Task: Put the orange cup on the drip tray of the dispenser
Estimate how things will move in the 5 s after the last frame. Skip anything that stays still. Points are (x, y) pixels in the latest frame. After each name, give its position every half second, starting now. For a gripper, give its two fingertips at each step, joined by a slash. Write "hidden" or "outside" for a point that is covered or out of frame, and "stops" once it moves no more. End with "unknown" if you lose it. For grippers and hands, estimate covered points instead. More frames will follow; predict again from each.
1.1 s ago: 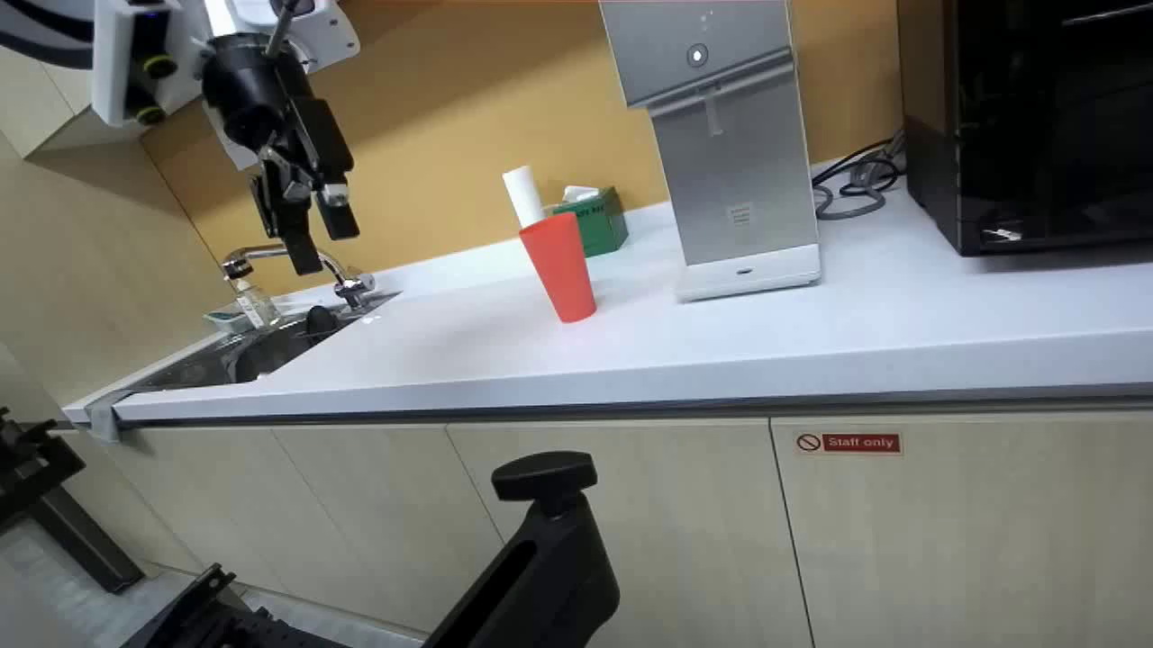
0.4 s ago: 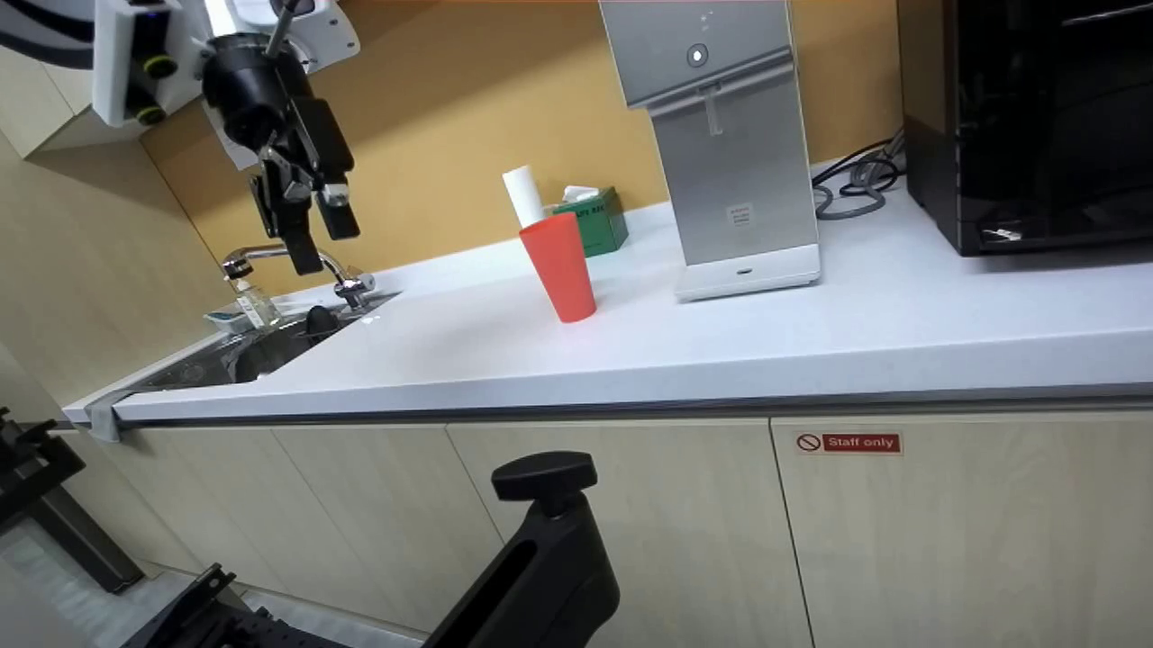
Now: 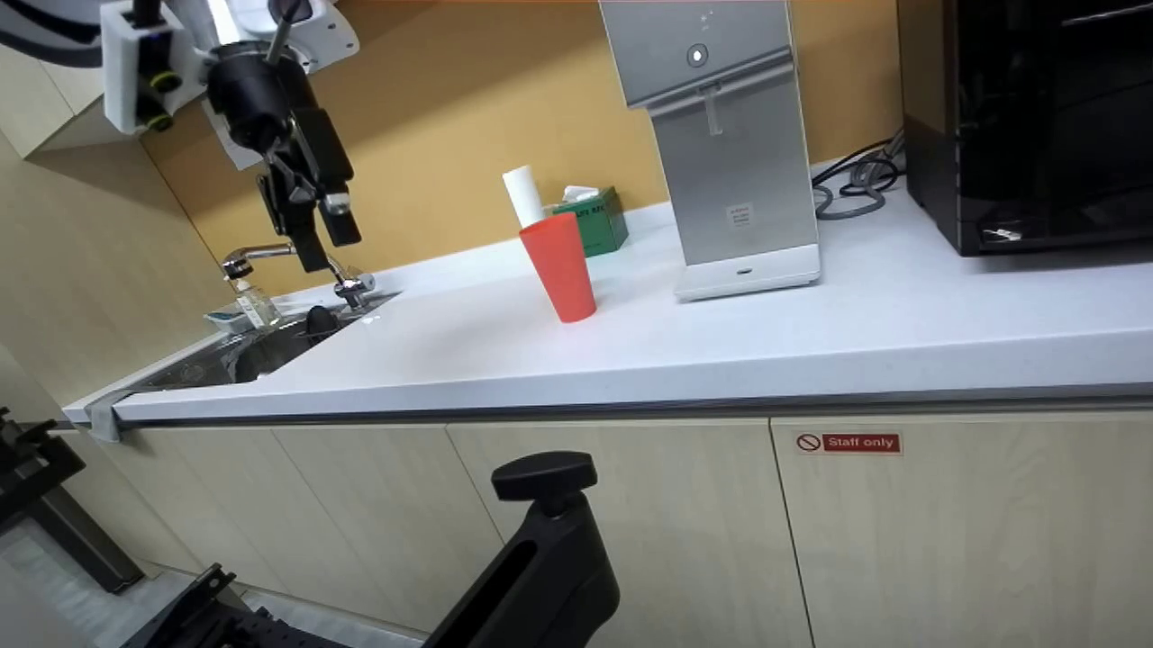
gripper: (350, 243)/(320, 268) (378, 257)/(355, 265) (400, 262)/(379, 266) (417, 262)/(396, 261) (454, 275)/(433, 273) (469, 272)/(448, 271) (489, 261)/(466, 255) (511, 233)/(487, 232) (529, 244)/(506, 245) (537, 248)/(513, 249) (549, 254)/(526, 255)

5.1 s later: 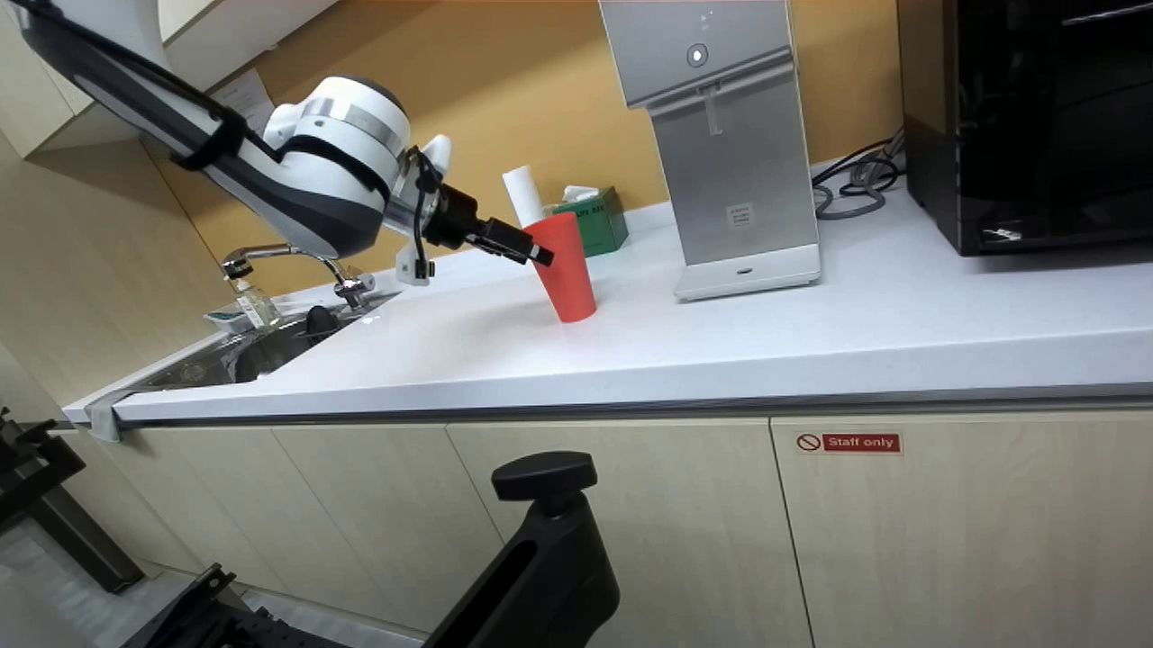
orange cup: (560, 266) (565, 263) (573, 257) (600, 225) (616, 203) (633, 208) (667, 209) (700, 210) (716, 212) stops
gripper: (550, 260)/(527, 259) (563, 264)/(537, 261) (582, 255)/(559, 253) (603, 221)/(583, 220) (622, 198)/(602, 198) (643, 203)/(624, 202) (694, 192)/(674, 193) (710, 201)/(691, 202) (727, 209)/(706, 207) (728, 209)/(705, 204) (718, 192)/(692, 196)

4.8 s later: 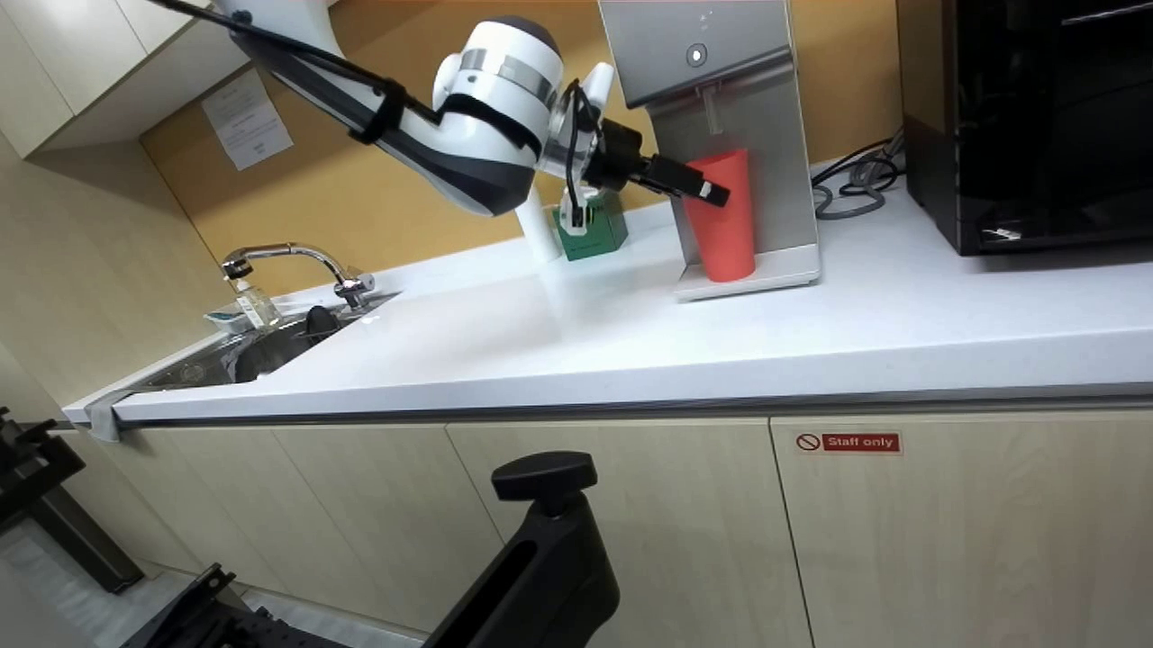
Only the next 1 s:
gripper: (726, 198)/(701, 197) (699, 191)/(671, 200) (659, 191)/(622, 206)

